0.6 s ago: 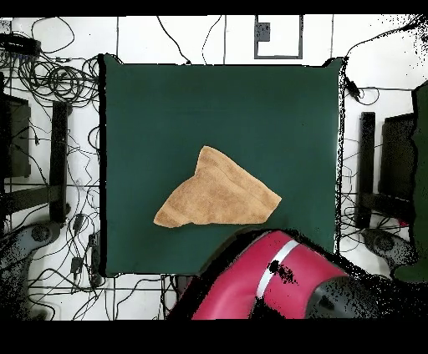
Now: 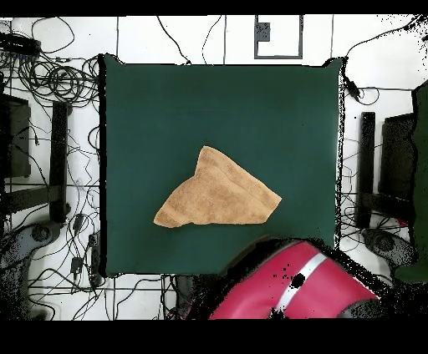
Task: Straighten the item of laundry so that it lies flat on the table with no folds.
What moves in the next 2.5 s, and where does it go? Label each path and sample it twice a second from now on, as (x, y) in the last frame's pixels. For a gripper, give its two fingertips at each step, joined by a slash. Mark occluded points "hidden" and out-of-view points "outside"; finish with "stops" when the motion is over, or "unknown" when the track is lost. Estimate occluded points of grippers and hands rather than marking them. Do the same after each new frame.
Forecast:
black two-finger robot gripper: (268, 246)/(282, 250) (274, 251)/(287, 254) (251, 259)/(263, 257) (219, 275)/(228, 268) (197, 283)/(206, 275) (186, 283)/(197, 274)

